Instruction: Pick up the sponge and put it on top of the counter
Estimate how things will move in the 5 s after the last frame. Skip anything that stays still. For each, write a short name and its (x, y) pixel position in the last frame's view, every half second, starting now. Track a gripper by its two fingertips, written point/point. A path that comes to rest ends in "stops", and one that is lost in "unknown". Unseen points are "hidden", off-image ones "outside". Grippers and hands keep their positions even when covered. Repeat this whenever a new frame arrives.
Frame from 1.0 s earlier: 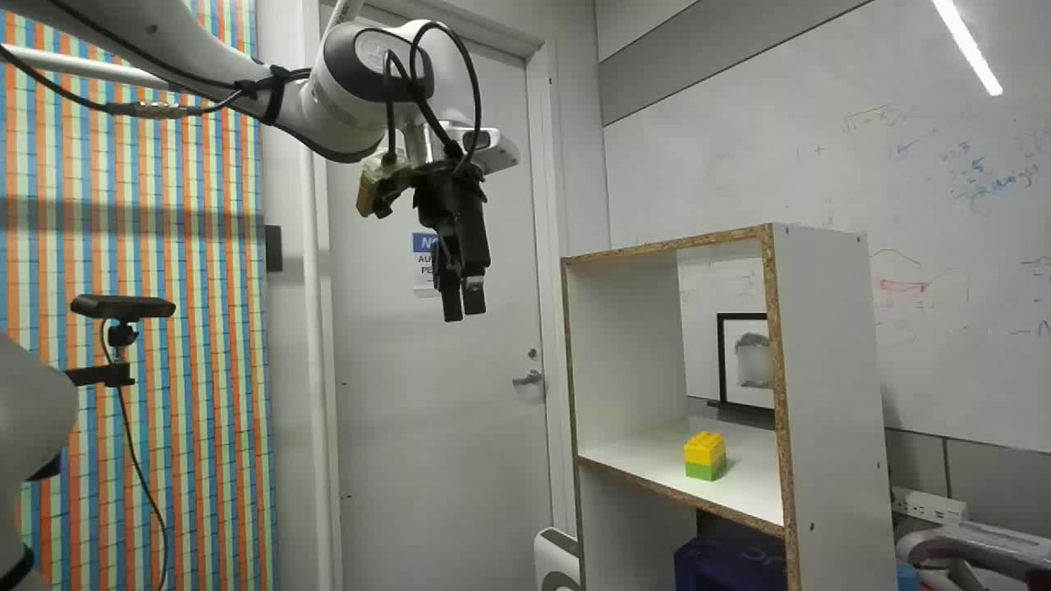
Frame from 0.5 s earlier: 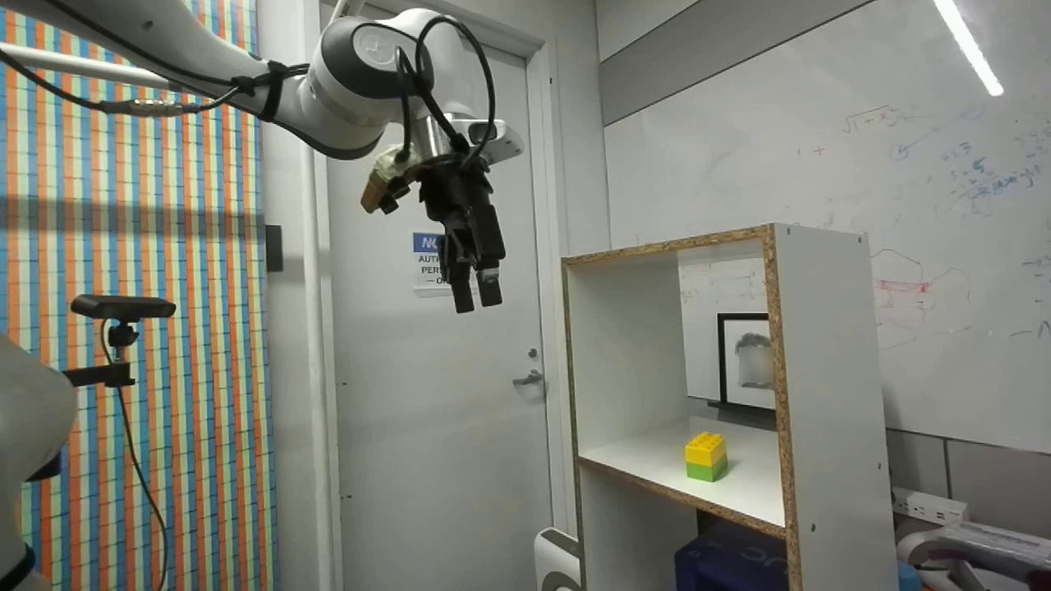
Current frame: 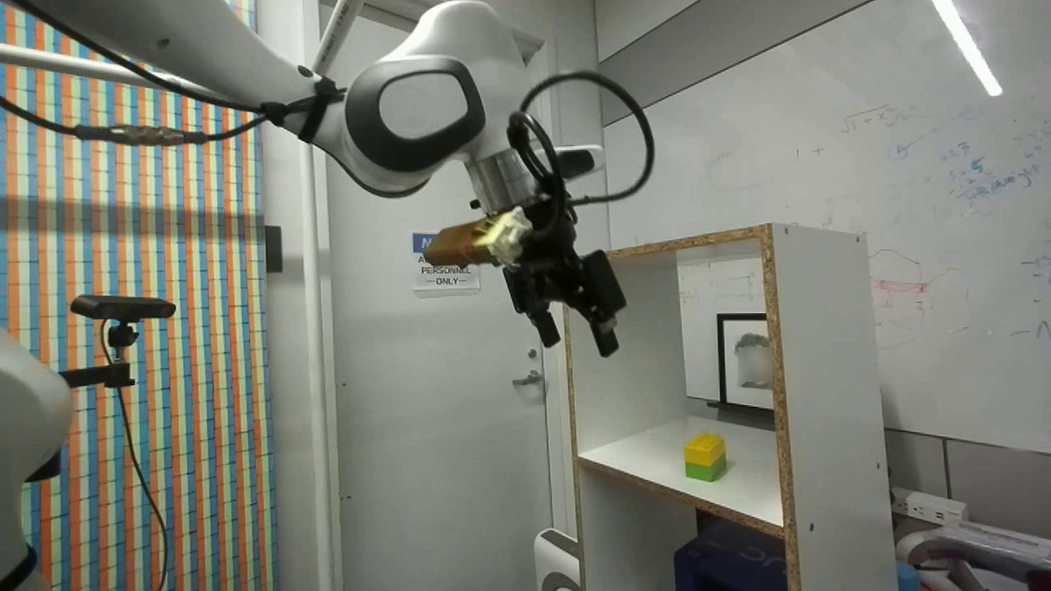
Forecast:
yellow and green block: (704, 456) (704, 456) (704, 456) (704, 456) (707, 456) (712, 455) (692, 434) (674, 325) (663, 181) (684, 146) (723, 201)
gripper: (609, 351)/(555, 345) (654, 431)/(588, 409) (702, 427)/(641, 411) (732, 454)/(671, 438) (734, 474)/(704, 465) (727, 467)/(702, 461) (696, 494)/(671, 483) (685, 348)/(665, 341) (666, 180)/(652, 181) (694, 146)/(683, 151) (731, 212)/(718, 215)

